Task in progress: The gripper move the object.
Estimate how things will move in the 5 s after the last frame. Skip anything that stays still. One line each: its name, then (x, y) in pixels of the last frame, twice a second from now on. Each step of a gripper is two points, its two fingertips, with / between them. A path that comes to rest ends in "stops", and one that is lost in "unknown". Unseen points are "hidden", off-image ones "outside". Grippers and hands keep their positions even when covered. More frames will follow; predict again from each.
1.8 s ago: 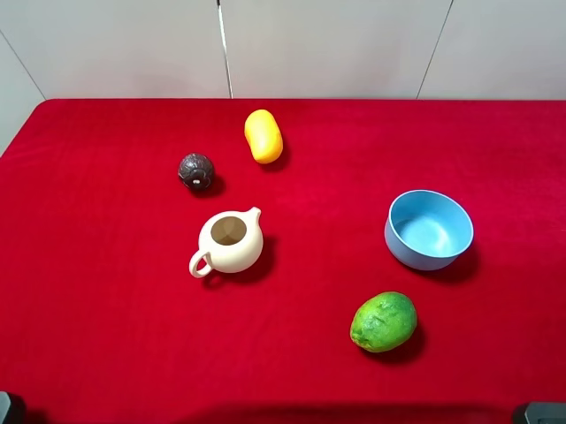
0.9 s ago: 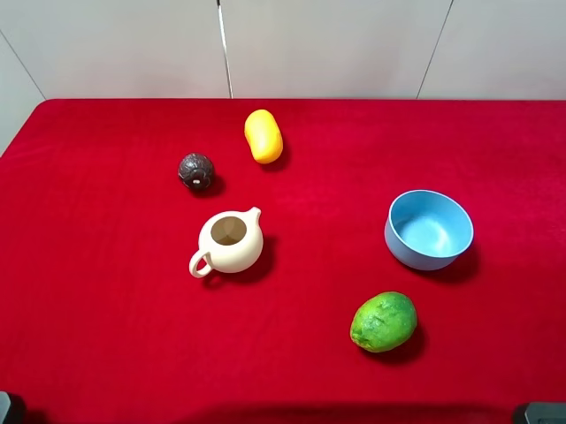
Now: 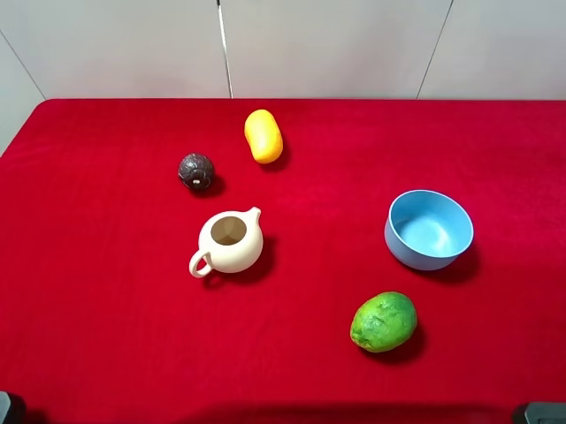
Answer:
black robot gripper: outside (547, 179)/(564, 199) (529, 184)/(564, 205) (464, 215)/(546, 235) (405, 246)/(507, 267) (366, 270)/(465, 291) (341, 287)/(435, 311) (342, 304)/(430, 328) (342, 317)/(424, 342) (343, 315)/(416, 339) (351, 318)/(408, 337)

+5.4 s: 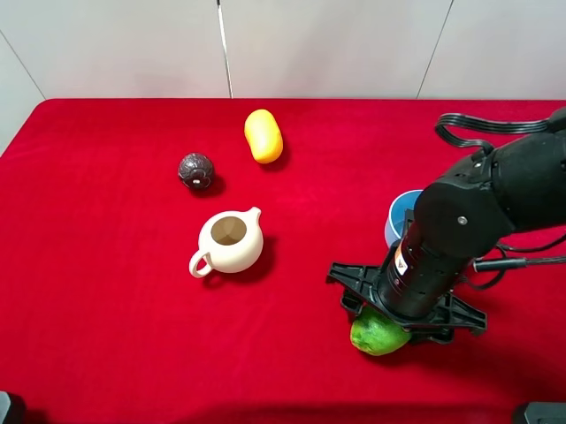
green lime: (382, 326) (393, 313) (410, 278) (419, 226) (421, 169) (393, 141) (364, 114) (339, 91) (331, 106) (324, 122) (323, 130)
black robot gripper: (352, 320)/(410, 339) (360, 305)/(424, 325) (369, 275)/(442, 291) (373, 231)/(453, 237) (375, 183)/(453, 181) (353, 156)/(421, 150) (331, 128)/(389, 120) (312, 106)/(360, 94) (306, 117)/(350, 108) (301, 129)/(341, 122) (301, 137)/(340, 130)

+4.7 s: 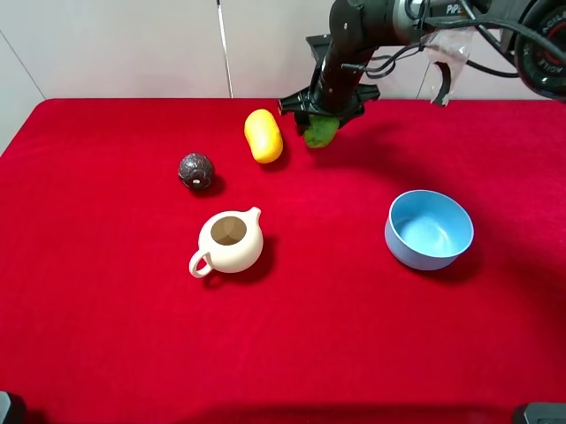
black robot gripper: (300, 134)/(338, 127) (301, 138)/(342, 129) (299, 132)/(347, 121) (306, 118)/(361, 104) (325, 96)/(386, 79) (342, 71)/(412, 54) (389, 82)/(468, 60) (457, 110)/(555, 88) (536, 155)/(564, 156) outside outside

